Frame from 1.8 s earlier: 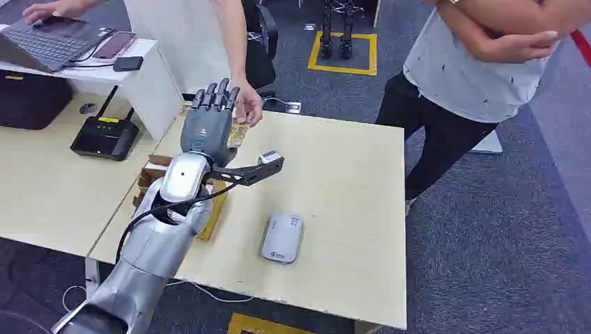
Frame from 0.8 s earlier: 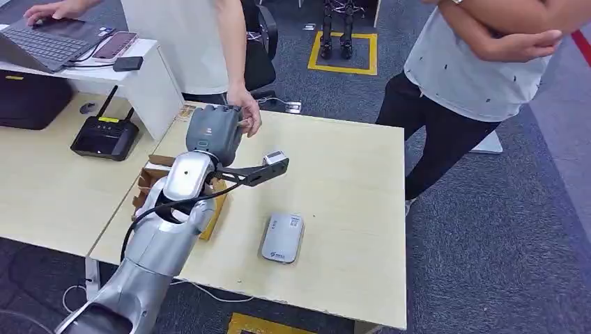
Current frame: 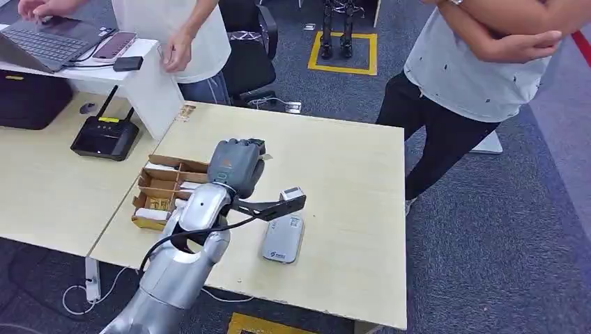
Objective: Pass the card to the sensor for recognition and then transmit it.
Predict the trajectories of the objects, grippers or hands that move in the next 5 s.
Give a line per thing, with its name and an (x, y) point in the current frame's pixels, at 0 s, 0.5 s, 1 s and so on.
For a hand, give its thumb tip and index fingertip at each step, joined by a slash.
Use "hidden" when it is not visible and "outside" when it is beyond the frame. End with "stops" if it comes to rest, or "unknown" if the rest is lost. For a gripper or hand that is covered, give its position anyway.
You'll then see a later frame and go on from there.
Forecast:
gold card: (259, 159) (280, 191) (282, 204) (281, 209) (280, 214) (281, 220) (287, 225) (286, 228) (284, 227) (273, 210) (238, 170)
robot hand: (261, 162)/(261, 152) (282, 195)/(283, 185) (284, 208)/(284, 198) (283, 213)/(283, 203) (282, 217)/(282, 208) (283, 223)/(283, 214) (289, 229)/(291, 219) (288, 232)/(289, 222) (285, 231)/(287, 222) (274, 214)/(275, 204) (238, 175)/(239, 165)
operator's hand, image right: (165, 63)/(166, 70) (139, 50)/(144, 65) (140, 52)/(145, 66) (117, 55)/(118, 67) (93, 58)/(91, 68) (73, 61)/(68, 69) (67, 61)/(64, 68) (66, 58)/(63, 65) (65, 53)/(62, 58) (69, 52)/(63, 58) (109, 70)/(106, 77)
operator's hand, image left: (36, 14)/(27, 18) (39, 15)/(30, 18) (42, 15)/(35, 18) (34, 17)/(26, 20) (25, 19)/(17, 21) (16, 19)/(8, 22) (7, 15)/(0, 18) (7, 17)/(0, 20) (6, 19)/(0, 23) (7, 14)/(2, 17) (21, 13)/(12, 17)

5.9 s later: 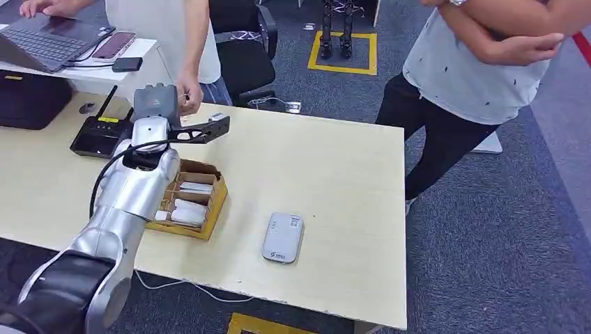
gold card: (175, 99) hidden hidden hidden (186, 112) stops
robot hand: (173, 105)/(173, 95) (194, 111)/(190, 82) (216, 116)/(207, 69) (236, 139)/(227, 77) (252, 227)/(261, 173) (235, 248)/(245, 193) (222, 246)/(230, 190) (199, 241)/(206, 185) (200, 231)/(202, 176) (205, 221)/(199, 166) (216, 216)/(214, 161)
operator's hand, image right: (181, 101)/(183, 111) (186, 98)/(189, 109) (190, 96)/(195, 107) (192, 96)/(198, 107) (184, 103)/(191, 112) (190, 101)/(198, 111) (187, 100)/(196, 110) (186, 100)/(196, 110) outside outside outside
bystander's hand, image right: (563, 37)/(560, 46) (558, 38)/(554, 47) (552, 39)/(548, 47) (546, 40)/(541, 48) (536, 42)/(532, 51) (531, 47)/(527, 56) (527, 52)/(523, 61) (525, 54)/(522, 62) (542, 48)/(538, 56) (561, 42)/(558, 50) (565, 39)/(560, 48)

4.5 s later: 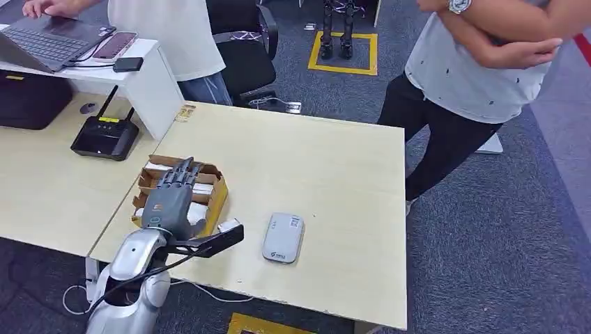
robot hand: (205, 221)/(199, 166) (216, 216)/(214, 161) (223, 233)/(224, 178) (211, 248)/(212, 192) (184, 244)/(178, 186) (166, 235)/(156, 182) (184, 236)/(175, 182) (196, 244)/(189, 190) (193, 246)/(189, 191) (189, 245)/(185, 190) (184, 242)/(178, 187)
operator's hand, image right: outside outside outside (130, 24)/(130, 31) (121, 30)/(115, 42) (128, 25)/(125, 31) stops
operator's hand, image left: (47, 13)/(36, 16) (46, 12)/(35, 16) (46, 12)/(35, 16) (62, 11)/(50, 15) (95, 6)/(82, 14) (110, 26)/(94, 28) (114, 27)/(97, 30) (116, 27)/(99, 32) stops

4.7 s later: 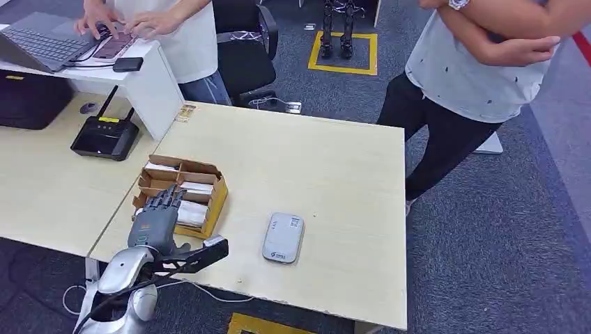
robot hand: (188, 245)/(185, 190) (180, 239)/(173, 184) (178, 234)/(169, 180) (183, 233)/(175, 178) (184, 235)/(176, 181) (184, 239)/(176, 185) (183, 240)/(176, 191) (183, 229)/(176, 204) (183, 211)/(176, 202) (181, 187)/(176, 177) (179, 162)/(176, 153)
operator's hand, image right: (128, 25)/(124, 34) (128, 25)/(123, 34) (128, 25)/(122, 33) (127, 25)/(121, 33) (128, 25)/(122, 34) (128, 27)/(123, 36) (128, 28)/(123, 38) (126, 31)/(122, 41) (132, 32)/(129, 43) (150, 31)/(149, 42) (168, 31)/(169, 40)
operator's hand, image left: (115, 33)/(98, 37) (114, 30)/(97, 34) (114, 30)/(97, 33) (114, 29)/(97, 32) (113, 23)/(98, 28) (111, 17)/(99, 24) (105, 13)/(95, 21) (83, 12)/(68, 19) (66, 11)/(47, 17) (56, 11)/(36, 15) (45, 11)/(24, 14)

